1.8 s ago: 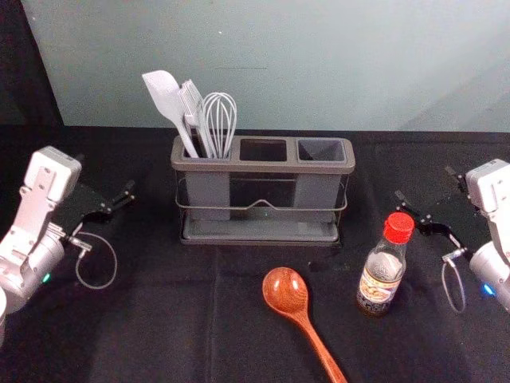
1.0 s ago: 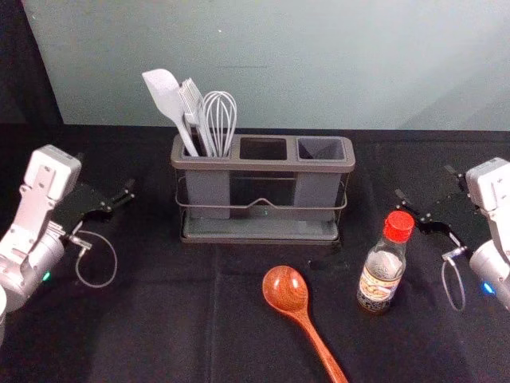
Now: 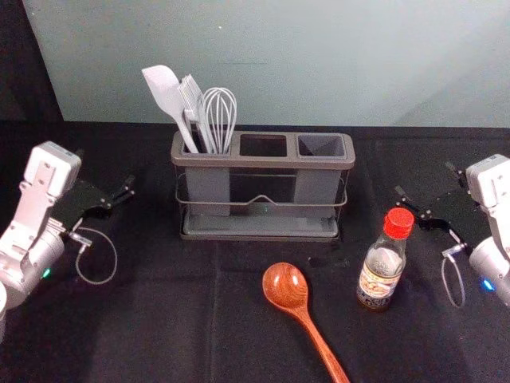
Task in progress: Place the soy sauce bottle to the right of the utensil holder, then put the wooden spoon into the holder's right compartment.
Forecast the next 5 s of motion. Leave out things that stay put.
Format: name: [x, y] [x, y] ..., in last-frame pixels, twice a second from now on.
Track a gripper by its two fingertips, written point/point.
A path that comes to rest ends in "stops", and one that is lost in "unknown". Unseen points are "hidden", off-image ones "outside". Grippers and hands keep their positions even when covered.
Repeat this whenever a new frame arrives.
robot's right gripper: [399, 195]/[445, 171] [399, 195]/[445, 171] [406, 194]/[454, 170] [424, 204]/[475, 180] [434, 226]/[488, 199] [430, 250]/[482, 221] [394, 253]/[442, 223] [367, 233]/[411, 205] [360, 228]/[404, 200] [361, 230]/[404, 201] [365, 229]/[397, 207]

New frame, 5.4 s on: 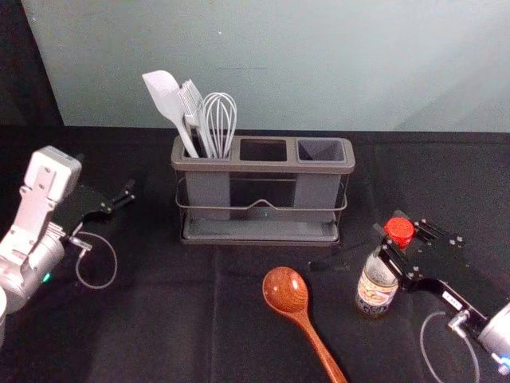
soy sauce bottle with red cap: [382, 269] [388, 262] [393, 255] [398, 248] [401, 237] [394, 216] [385, 196] [378, 193] [373, 190] stops
robot's right gripper: [375, 231]/[393, 219] [382, 228]/[400, 216] [391, 209]/[409, 197] [391, 209]/[409, 197] [395, 198]/[413, 187] [391, 173]/[407, 163] [378, 161]/[393, 151] [370, 154]/[385, 145] [366, 152]/[381, 143] [364, 152]/[383, 141] [365, 140]/[404, 118]

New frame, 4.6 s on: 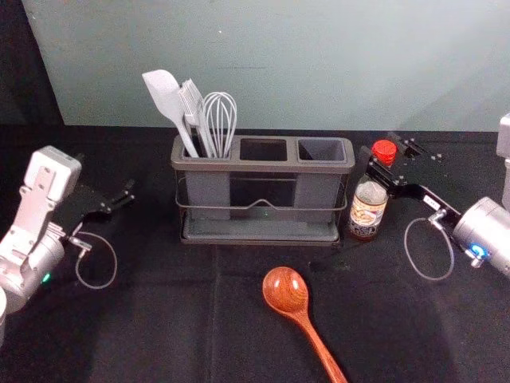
robot's right gripper: [364, 151]/[386, 138] [365, 141]/[407, 117] [360, 163]/[403, 134] [335, 204]/[378, 173] [322, 219]/[365, 187] [323, 218]/[366, 187] [307, 254]/[349, 221] [303, 305]/[341, 271] [302, 306]/[340, 271] [293, 307]/[333, 273] [274, 304]/[316, 275]

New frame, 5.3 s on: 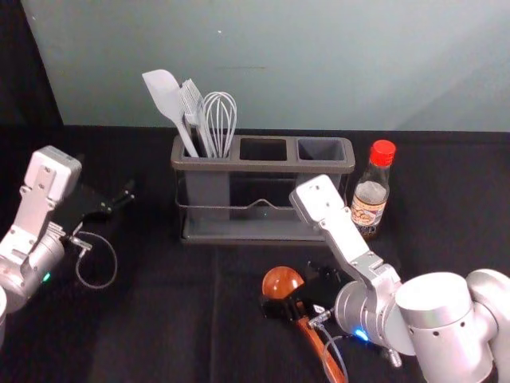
wooden spoon: [301, 317] [301, 317] [301, 317] [302, 316] [304, 315] [307, 313] [327, 300] [359, 281] [366, 259] [372, 237] [379, 215]
robot's right gripper: [264, 302]/[307, 274] [257, 302]/[299, 274] [258, 304]/[300, 276] [262, 305]/[303, 277] [263, 304]/[301, 279] [265, 301]/[300, 277] [289, 293]/[324, 266] [314, 253]/[354, 226] [321, 238]/[363, 211] [320, 238]/[363, 211] [336, 181]/[385, 153]

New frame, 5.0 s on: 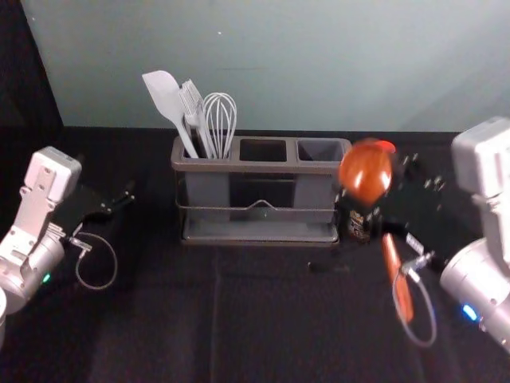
wooden spoon: [379, 215] [391, 117] [359, 81] [332, 54] [314, 51] [306, 69] [306, 98] [313, 122] [309, 146] stops
robot's right gripper: [336, 181]/[385, 153] [350, 80]/[409, 49] [316, 48]/[368, 14] [295, 21]/outside [277, 18]/outside [268, 37]/[313, 14] [276, 70]/[319, 48] [285, 92]/[328, 72] [287, 104]/[339, 80] [312, 89]/[369, 67] [402, 101]/[467, 82]

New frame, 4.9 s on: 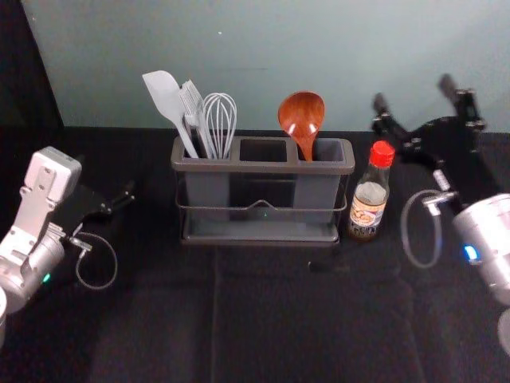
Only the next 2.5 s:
robot's right gripper: [378, 100]/[441, 80] [453, 145]/outside [435, 197]/[488, 175] [401, 180]/[447, 153] [401, 171]/[449, 145] [401, 171]/[449, 145]

